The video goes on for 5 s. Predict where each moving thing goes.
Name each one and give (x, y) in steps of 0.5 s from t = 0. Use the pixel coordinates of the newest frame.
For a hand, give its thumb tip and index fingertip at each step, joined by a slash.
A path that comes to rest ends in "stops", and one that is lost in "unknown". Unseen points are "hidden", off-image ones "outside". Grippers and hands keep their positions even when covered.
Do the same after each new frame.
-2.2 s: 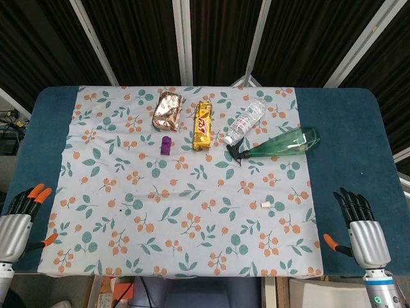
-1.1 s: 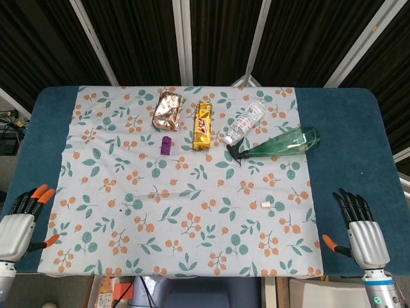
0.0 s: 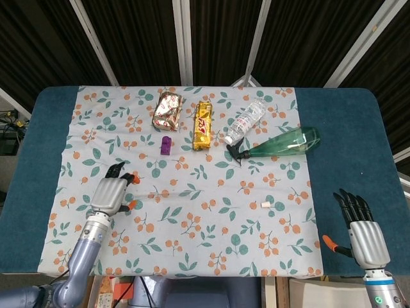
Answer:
clear glass test tube: (160, 196) (160, 196) (160, 196) (160, 196) (160, 196) (162, 195) (165, 192) (162, 189) (164, 182) (169, 176) (170, 175)
left robot hand: (135, 202)/(138, 182) (150, 205)/(154, 189) (158, 202)/(159, 191) (160, 201)/(161, 191) (160, 200)/(161, 192) (162, 198)/(162, 191) (167, 193)/(167, 187) (165, 191)/(165, 182) (162, 185)/(162, 177) (164, 181)/(165, 172) (165, 179)/(167, 171)
right robot hand: (323, 235)/(334, 193) (323, 236)/(334, 193) (323, 235)/(334, 193) (323, 235)/(334, 193) (323, 235)/(334, 193) (322, 235)/(335, 193) (323, 235)/(335, 193) (322, 235)/(333, 193) (304, 226)/(308, 184) (277, 215)/(274, 186) (264, 212)/(260, 191)

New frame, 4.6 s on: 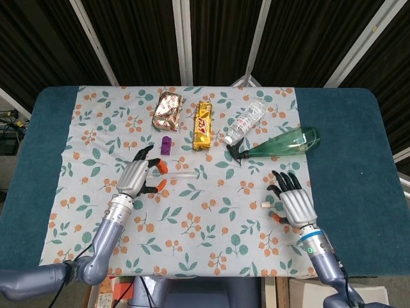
clear glass test tube: (170, 176) (170, 175) (170, 174) (169, 173) (169, 173) (170, 174) (169, 173) (171, 173) (181, 168) (191, 166) (198, 164)
small white stopper: (265, 205) (265, 205) (265, 205) (265, 205) (266, 204) (266, 204) (266, 203) (268, 194) (270, 171) (265, 153) (258, 145)
left robot hand: (165, 180)/(167, 172) (165, 179)/(167, 171) (165, 178)/(166, 170) (164, 177)/(165, 169) (164, 177)/(165, 169) (166, 178)/(166, 170) (164, 177)/(165, 170) (167, 177)/(168, 169) (177, 175)/(178, 166) (188, 173)/(188, 165) (195, 171)/(194, 164)
right robot hand: (272, 214)/(268, 189) (262, 211)/(258, 191) (263, 209)/(260, 193) (264, 208)/(263, 196) (267, 207)/(267, 199) (269, 206)/(268, 200) (269, 206)/(268, 200) (270, 197)/(270, 190) (271, 174)/(273, 166) (265, 155)/(264, 145) (257, 145)/(256, 135)

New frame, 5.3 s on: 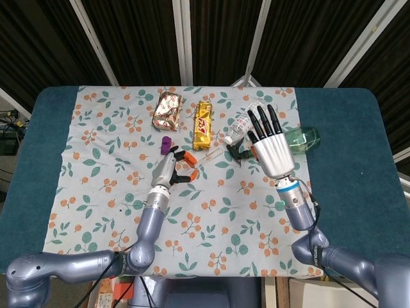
clear glass test tube: (201, 163) (205, 166) (207, 168) (208, 169) (209, 169) (210, 170) (212, 171) (211, 171) (211, 171) (209, 172) (197, 184)
small white stopper: (252, 147) (243, 148) (239, 152) (237, 155) (236, 156) (236, 157) (235, 158) (235, 160) (234, 161) (236, 165) (226, 182)
left robot hand: (197, 171)/(196, 163) (201, 173)/(200, 166) (203, 175)/(202, 168) (205, 176)/(203, 168) (206, 177)/(205, 169) (208, 178)/(207, 170) (210, 179)/(208, 171) (209, 178)/(207, 171) (209, 178)/(207, 171) (206, 179)/(205, 171) (195, 188)/(195, 180)
right robot hand: (252, 148)/(250, 137) (246, 151)/(243, 141) (243, 155)/(240, 145) (240, 158)/(237, 148) (239, 159)/(237, 149) (238, 160)/(236, 150) (238, 161)/(235, 151) (239, 162)/(230, 148) (239, 163)/(228, 147) (244, 165)/(227, 146) (257, 161)/(245, 134)

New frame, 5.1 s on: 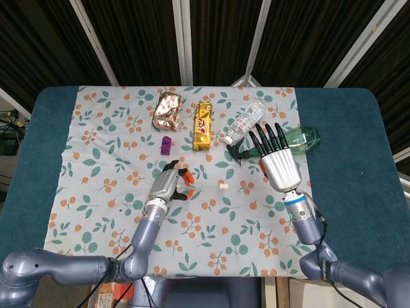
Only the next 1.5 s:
clear glass test tube: (195, 187) (186, 193) stops
small white stopper: (224, 186) (212, 194) stops
left robot hand: (193, 190)/(193, 182) (181, 198)/(183, 187) (170, 194)/(168, 172) (131, 204)/(129, 164)
right robot hand: (260, 160)/(250, 132) (265, 160)/(256, 130) (270, 171)/(266, 136) (298, 205)/(306, 163)

